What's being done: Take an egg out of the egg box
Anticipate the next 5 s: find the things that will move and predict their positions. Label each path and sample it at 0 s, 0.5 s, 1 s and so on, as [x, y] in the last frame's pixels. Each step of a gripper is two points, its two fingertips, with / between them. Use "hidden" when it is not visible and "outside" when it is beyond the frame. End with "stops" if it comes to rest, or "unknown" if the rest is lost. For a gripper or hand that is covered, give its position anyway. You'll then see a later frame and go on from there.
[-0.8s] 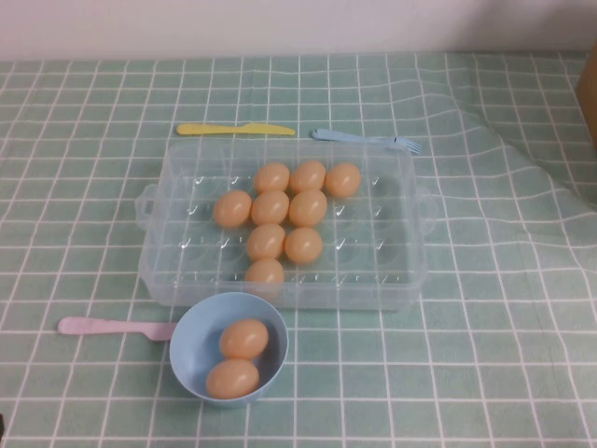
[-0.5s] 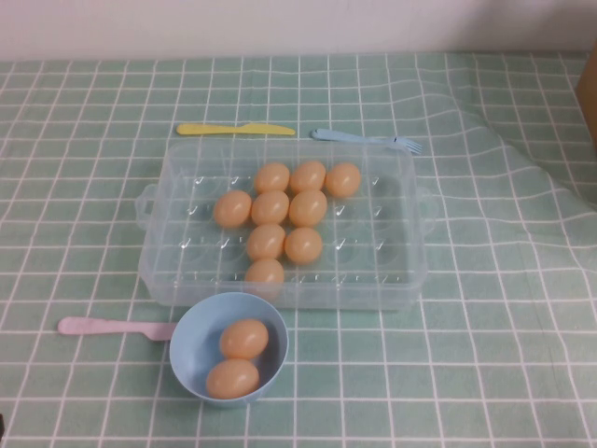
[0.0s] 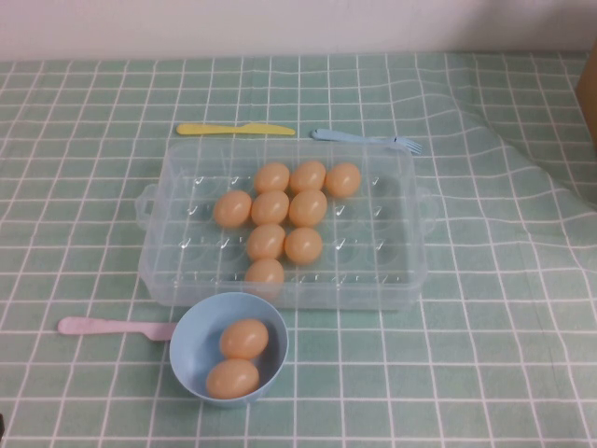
robot's left gripper: outside outside outside outside [59, 300]/[59, 300] [164, 223]/[164, 223] [230, 192]/[230, 192] [215, 184]/[227, 216] [209, 183]/[222, 218] [224, 182]/[235, 217] [227, 187]/[238, 220]

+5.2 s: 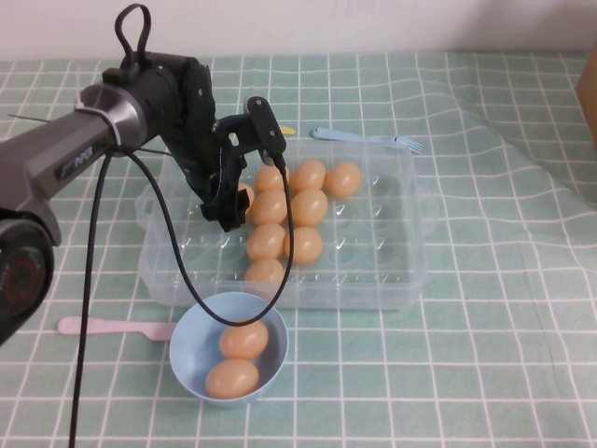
brown egg: [235, 202] [228, 178] [220, 204] [213, 265] [205, 326] [204, 348] [206, 344] [208, 340] stops
robot's left gripper: [227, 195]/[236, 219] [208, 150]/[222, 176] [172, 244]/[199, 268] [195, 324]/[220, 349] [190, 338]/[216, 361] [187, 342]/[214, 363] [191, 332]/[224, 356] [173, 257]/[192, 270] [99, 275]/[100, 275] [93, 272]/[93, 272] outside

